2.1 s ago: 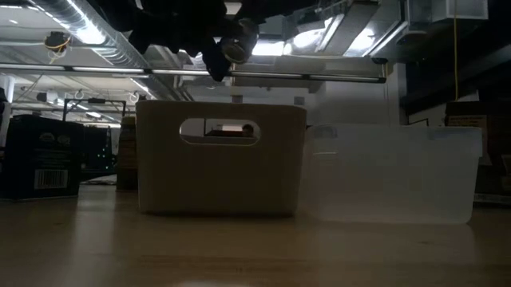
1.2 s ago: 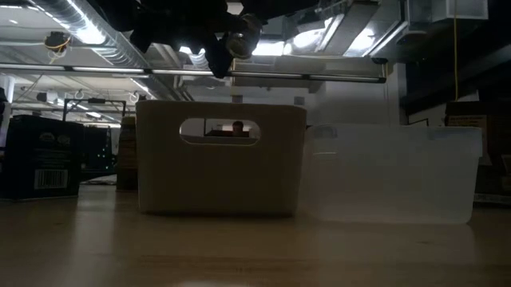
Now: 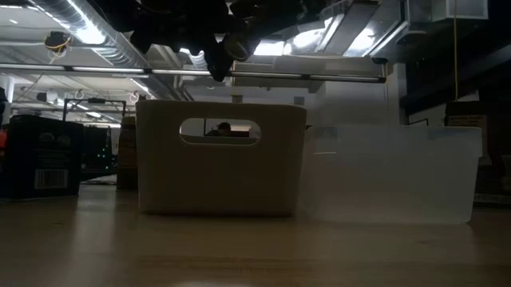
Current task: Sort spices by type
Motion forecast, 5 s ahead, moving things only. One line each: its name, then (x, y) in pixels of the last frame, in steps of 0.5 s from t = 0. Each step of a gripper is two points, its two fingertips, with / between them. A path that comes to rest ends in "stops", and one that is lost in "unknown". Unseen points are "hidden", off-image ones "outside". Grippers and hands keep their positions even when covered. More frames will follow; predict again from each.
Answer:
small glass spice jar: (243, 40) (251, 45) (262, 67) (269, 81) hidden hidden hidden hidden hidden hidden hidden
robot's left gripper: (253, 47)/(246, 28) (254, 51)/(246, 28) (245, 71)/(242, 48) (230, 88)/(229, 72) (230, 88)/(229, 73) (230, 88)/(229, 73) (230, 88)/(229, 73) (229, 91)/(228, 75) (224, 96)/(225, 80) (221, 99)/(222, 85) (217, 87)/(213, 76)
robot's right gripper: (244, 36)/(230, 40) (250, 43)/(236, 47) (257, 67)/(246, 66) (271, 114)/(267, 113) (273, 150)/(271, 148) (273, 168)/(271, 166) (273, 172)/(270, 170) (271, 172)/(268, 168) (274, 167)/(271, 164) (271, 148)/(268, 146) (277, 120)/(273, 121)

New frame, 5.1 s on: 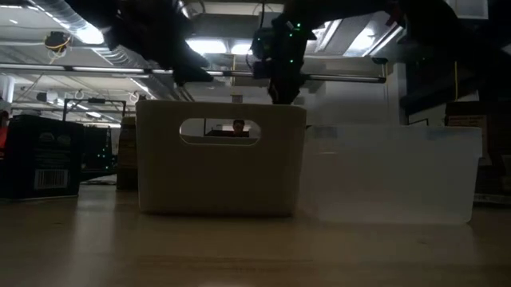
tall tan spice container: (131, 154) (131, 154) (131, 154) (131, 154) (131, 154) (131, 154) (137, 154) (153, 128) (200, 112) (236, 105) (230, 126)
robot's left gripper: (213, 80)/(208, 67) (171, 83)/(160, 67) (132, 108)/(118, 91) (126, 123)/(114, 110) (130, 133)/(116, 121) (149, 140)/(137, 130) (153, 145)/(143, 138) (164, 126)/(155, 118) (213, 70)/(207, 63) (243, 101)/(240, 96) (240, 135)/(238, 132)
robot's right gripper: (279, 116)/(276, 117) (292, 77)/(289, 86) (296, 64)/(294, 77) (300, 52)/(298, 65) (319, 55)/(316, 68) (332, 92)/(331, 104) (318, 108)/(321, 118) (313, 105)/(316, 115) stops

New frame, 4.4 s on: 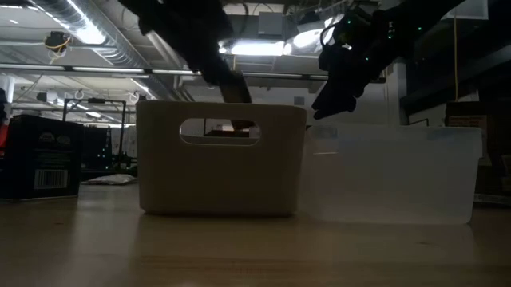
tall tan spice container: (237, 100) (231, 122) (229, 143) (238, 154) stops
orange taco seasoning packet: (110, 179) (110, 179) (110, 179) (110, 179) (110, 179) (110, 179) (110, 179) (110, 179) (110, 179) (111, 178) (119, 166)
robot's left gripper: (240, 90)/(236, 85) (241, 130)/(238, 127) (241, 144)/(238, 142) (244, 142)/(244, 138) (226, 123)/(222, 118) (155, 133)/(156, 126) (116, 157)/(114, 159) (119, 176)/(121, 180) (110, 183)/(111, 188) (109, 185)/(109, 186) (136, 167)/(136, 166)

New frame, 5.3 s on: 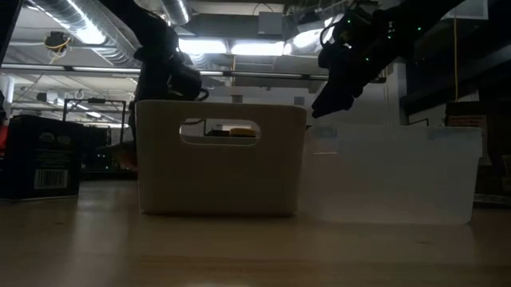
orange taco seasoning packet: (128, 154) (155, 129) (182, 105) (209, 82) (230, 63) (251, 45) (259, 52) (260, 68) (256, 64) (255, 64) (247, 68)
robot's left gripper: (139, 150)/(139, 150) (160, 125)/(160, 125) (184, 86)/(184, 85) (211, 69)/(211, 68) (242, 38)/(242, 37) (250, 19)/(250, 18) (255, 38)/(253, 24) (244, 64)/(241, 48) (238, 72)/(237, 59) (235, 70)/(235, 68) (230, 72)/(230, 71)
robot's right gripper: (313, 105)/(314, 113) (291, 73)/(289, 80) (268, 45)/(268, 52) (259, 23)/(255, 32) (259, 24)/(255, 34) (263, 27)/(259, 35) (262, 37)/(262, 39) (270, 63)/(270, 65) (265, 53)/(266, 55) stops

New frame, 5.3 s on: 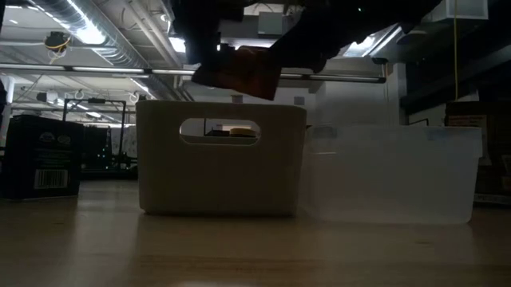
orange taco seasoning packet: (239, 72) (212, 77) (191, 77) (197, 94) (203, 111) (210, 140) (212, 143) (203, 149) stops
robot's left gripper: (218, 73)/(218, 73) (186, 76)/(186, 75) (165, 70)/(165, 70) (184, 83)/(184, 82) (179, 90)/(179, 90) (184, 115)/(184, 114) (188, 119)/(188, 117) (202, 125)/(200, 120) (207, 108)/(205, 102) (209, 44)/(208, 37) (188, 35)/(187, 28)
robot's right gripper: (265, 49)/(267, 59) (266, 51)/(268, 62) (272, 54)/(272, 66) (290, 29)/(289, 42) (304, 38)/(302, 50) (309, 47)/(306, 57) (311, 50)/(308, 60) (312, 51)/(309, 61) (313, 53)/(310, 62) (336, 32)/(332, 46) (404, 27)/(392, 52)

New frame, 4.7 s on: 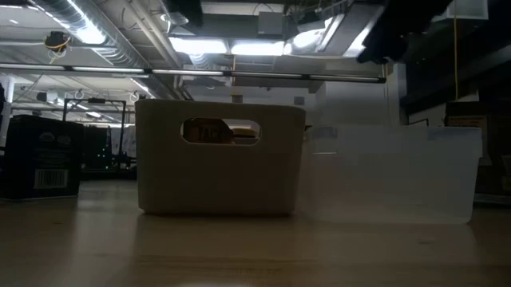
brown spice pouch with label: (481, 154) (481, 154) (481, 154) (481, 154) (481, 154) (407, 79) (311, 50) (256, 98) (248, 137) (246, 148) (245, 151)
robot's left gripper: (201, 27)/(201, 20) (184, 51)/(183, 44) (174, 73)/(174, 67) stops
robot's right gripper: (362, 40)/(358, 56) (433, 31)/(418, 54) (496, 74)/(472, 86) (501, 123)/(479, 123) (476, 137)/(475, 137) (425, 66)/(425, 66) (297, 1)/(297, 2) (253, 86)/(253, 86) (245, 119)/(245, 119) stops

